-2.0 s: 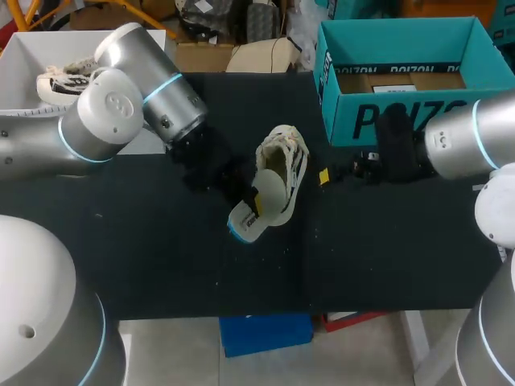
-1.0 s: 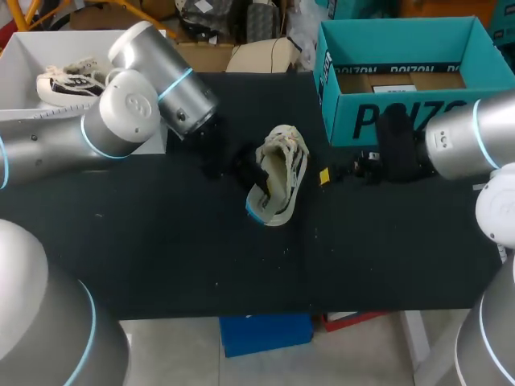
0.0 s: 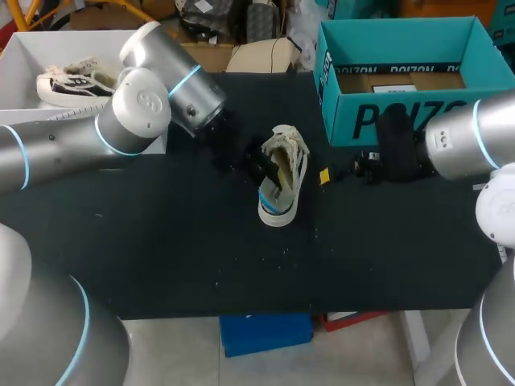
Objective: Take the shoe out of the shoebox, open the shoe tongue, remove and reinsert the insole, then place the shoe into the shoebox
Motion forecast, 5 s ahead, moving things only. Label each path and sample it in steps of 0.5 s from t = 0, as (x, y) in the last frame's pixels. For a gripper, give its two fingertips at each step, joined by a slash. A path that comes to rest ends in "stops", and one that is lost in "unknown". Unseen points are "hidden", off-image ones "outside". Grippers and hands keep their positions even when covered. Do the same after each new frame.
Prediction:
robot's left gripper: (283, 188)/(281, 190) (280, 195)/(277, 197) (281, 194)/(279, 196) (284, 184)/(282, 186) (287, 181)/(283, 184) (290, 189)/(280, 196) (278, 199)/(268, 206) (267, 206)/(265, 208) (270, 201)/(267, 203) (274, 194)/(271, 196) (280, 204)/(277, 206)

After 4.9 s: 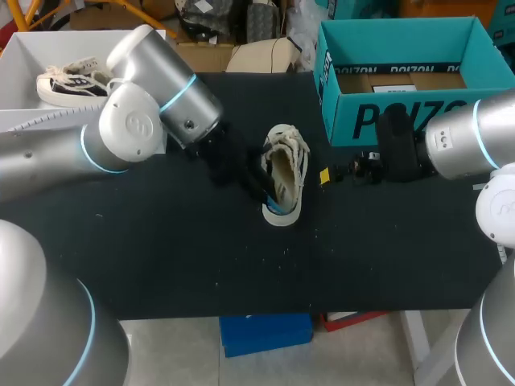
robot's left gripper: (278, 201)/(275, 203) (274, 213)/(271, 215) (274, 203)/(271, 206) (278, 194)/(276, 196) (283, 198)/(281, 201) (280, 200)/(279, 203) (273, 196)/(271, 199) (275, 189)/(274, 191) (275, 187)/(273, 189) (278, 188)/(276, 190) (286, 192)/(279, 199)

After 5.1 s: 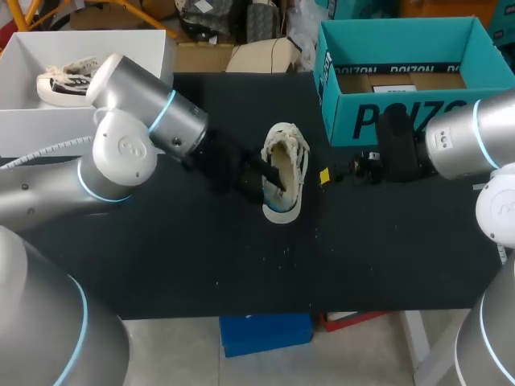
robot's left gripper: (286, 191)/(275, 201) (279, 169)/(257, 187) (279, 151)/(250, 172) (280, 151)/(246, 163) (279, 146)/(248, 141) (285, 153)/(265, 137) (282, 144)/(270, 128) (284, 144)/(266, 135) (269, 157)/(242, 159) (272, 158)/(242, 179) (266, 160)/(245, 185)

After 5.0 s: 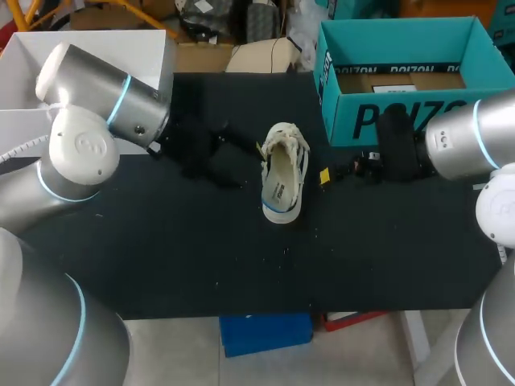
robot's left gripper: (266, 160)/(245, 185) (256, 170)/(240, 185) (267, 177)/(249, 194) (276, 172)/(252, 197) (270, 179)/(253, 195) (252, 178)/(237, 193) (239, 179)/(214, 205) stops
robot's right gripper: (322, 179)/(350, 182) (322, 179)/(350, 182) (322, 179)/(350, 182) (322, 179)/(350, 182) (322, 179)/(350, 182) (322, 179)/(350, 182) (322, 179)/(350, 182) (307, 173)/(336, 162) (298, 174)/(320, 145) (295, 164)/(299, 145) (286, 158)/(289, 139)

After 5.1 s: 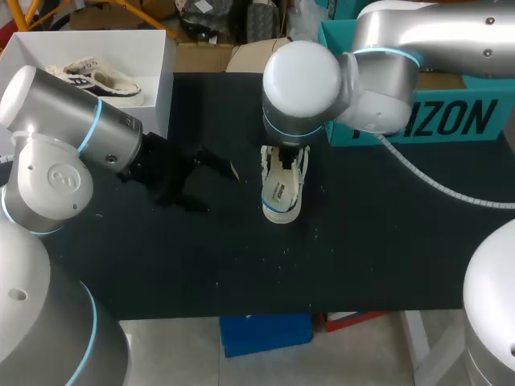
robot's left gripper: (238, 180)/(213, 207) (238, 180)/(213, 207) (238, 180)/(213, 207) (238, 180)/(213, 207) (238, 180)/(213, 207) (239, 180)/(214, 207) (258, 178)/(235, 207) (276, 173)/(258, 193) (280, 182)/(267, 195) (280, 188)/(271, 197) (277, 192)/(275, 194)
robot's right gripper: (285, 155)/(288, 136) (280, 150)/(282, 131) (282, 144)/(282, 143) (283, 137)/(283, 136) (280, 135)/(280, 134) (281, 134)/(281, 133) (287, 135)/(287, 135) (291, 141)/(291, 140) stops

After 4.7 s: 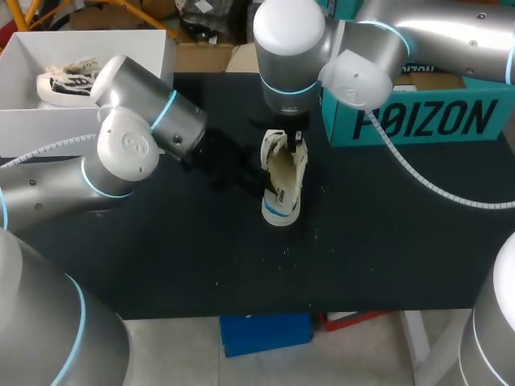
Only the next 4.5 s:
robot's left gripper: (277, 193)/(275, 195) (278, 193)/(276, 195) (274, 197)/(273, 199) (274, 202)/(272, 204) (270, 203)/(268, 205) (270, 205)/(269, 207) (270, 207)/(268, 209) (271, 206)/(269, 207) (274, 199)/(273, 200) (275, 197)/(273, 199)
robot's right gripper: (293, 142)/(294, 142) (294, 143)/(294, 142) (293, 141)/(293, 140) (290, 138)/(290, 138) (280, 132)/(280, 132) (278, 126)/(278, 126) (271, 124)/(271, 124) (272, 122)/(271, 117) (284, 119)/(283, 90) (288, 141)/(292, 105)

